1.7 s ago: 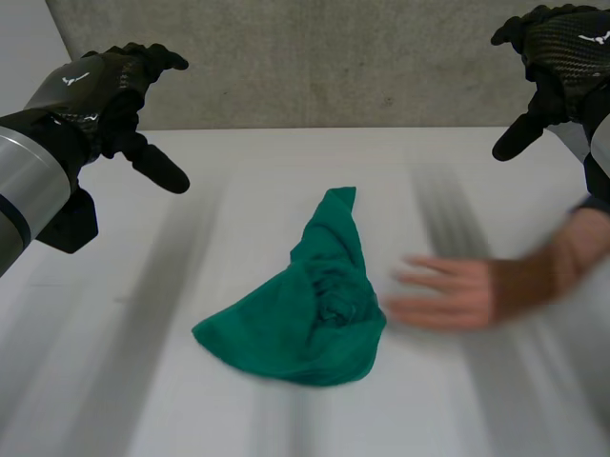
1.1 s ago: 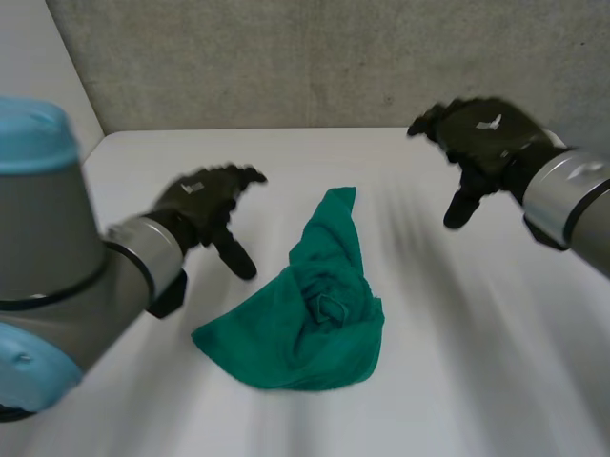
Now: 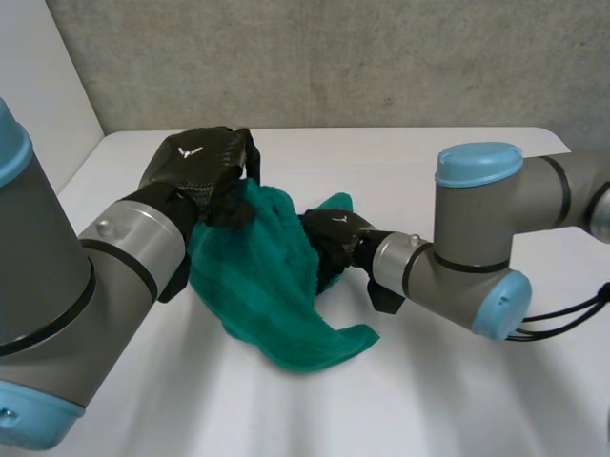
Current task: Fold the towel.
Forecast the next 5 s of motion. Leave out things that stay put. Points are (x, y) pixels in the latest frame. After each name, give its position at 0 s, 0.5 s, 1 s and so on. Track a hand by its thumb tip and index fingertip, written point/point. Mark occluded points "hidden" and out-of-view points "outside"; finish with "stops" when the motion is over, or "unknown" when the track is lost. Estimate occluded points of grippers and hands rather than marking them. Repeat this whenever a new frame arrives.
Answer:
green towel: (272, 271) (286, 276) (300, 281) (303, 291) (306, 295) (309, 288) (318, 282) (332, 276) (345, 271) (317, 178) (310, 253)
left robot hand: (243, 217)/(255, 181) (236, 273)/(248, 239) (229, 328)/(241, 297) (212, 310)/(229, 264) (195, 293)/(212, 246) (178, 280)/(187, 253) (170, 270)/(175, 252) (167, 263)/(172, 248) (164, 257)/(169, 244) (136, 193)/(141, 180) (145, 263)/(149, 248)
right robot hand: (319, 286)/(305, 243) (360, 271)/(342, 236) (400, 257)/(378, 229) (416, 312)/(389, 254) (429, 356)/(396, 281) (435, 385)/(399, 310) (445, 365)/(413, 299) (457, 312)/(433, 262) (469, 258)/(453, 225) (472, 193)/(455, 158) (456, 260)/(431, 210)

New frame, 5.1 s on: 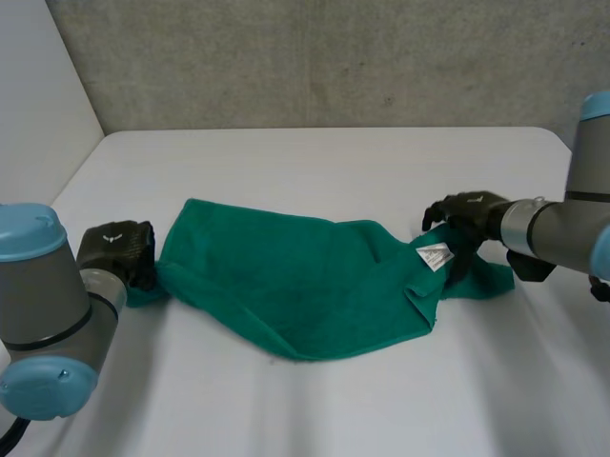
green towel: (310, 278) (307, 278) (304, 278) (312, 295) (301, 205) (286, 156) (286, 265) (286, 269) (288, 273) (312, 288) (323, 294)
left robot hand: (149, 285)/(153, 269) (148, 285)/(153, 269) (147, 285)/(152, 269) (132, 318)/(142, 295) (111, 251)/(117, 227) (105, 224)/(108, 201) (129, 299)/(133, 253) (128, 298)/(135, 257) (115, 320)/(126, 297) (91, 331)/(100, 312) (113, 313)/(121, 284)
right robot hand: (452, 281)/(425, 227) (454, 280)/(429, 230) (455, 278)/(433, 233) (514, 334)/(477, 292) (517, 254)/(486, 213) (490, 202)/(470, 165) (488, 291)/(471, 264) (509, 282)/(494, 257) (525, 288)/(508, 263) (574, 319)/(550, 295) (563, 319)/(538, 291)

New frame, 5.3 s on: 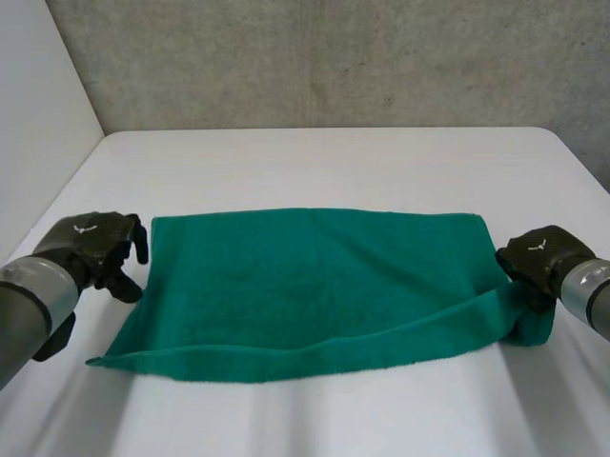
green towel: (322, 293) (328, 292) (322, 290) (322, 264) (319, 264) (348, 267) (379, 269) (352, 267) (341, 276) (340, 276) (335, 278)
left robot hand: (136, 297)/(144, 261) (109, 352)/(120, 325) (102, 297)/(115, 274) (147, 226)/(152, 197) (154, 233)/(156, 158) (143, 257)/(147, 178) (142, 262)/(146, 180) (145, 266)/(150, 181) (228, 270)/(239, 182) (263, 289)/(277, 221) (243, 317)/(258, 268)
right robot hand: (537, 308)/(513, 278) (554, 329)/(526, 297) (559, 302)/(535, 273) (502, 236)/(485, 204) (493, 247)/(474, 181) (542, 282)/(522, 229) (528, 255)/(508, 226) (332, 242)/(302, 207) (350, 294)/(319, 234) (425, 311)/(397, 232) (441, 335)/(421, 268)

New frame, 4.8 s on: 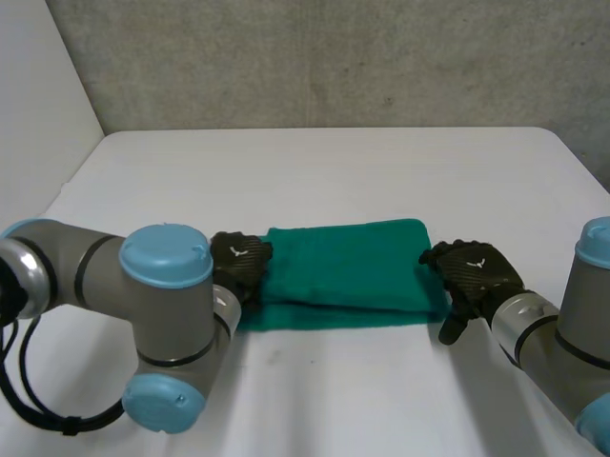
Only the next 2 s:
green towel: (338, 276) (329, 280) (301, 280) (284, 282) (275, 286)
left robot hand: (253, 307)/(267, 259) (228, 333)/(245, 281) (194, 325)/(207, 239) (237, 299)/(246, 221) (241, 316)/(243, 243)
right robot hand: (446, 340)/(422, 260) (434, 328)/(418, 281) (379, 259)/(361, 225) (332, 275)/(307, 208) (319, 297)/(296, 222)

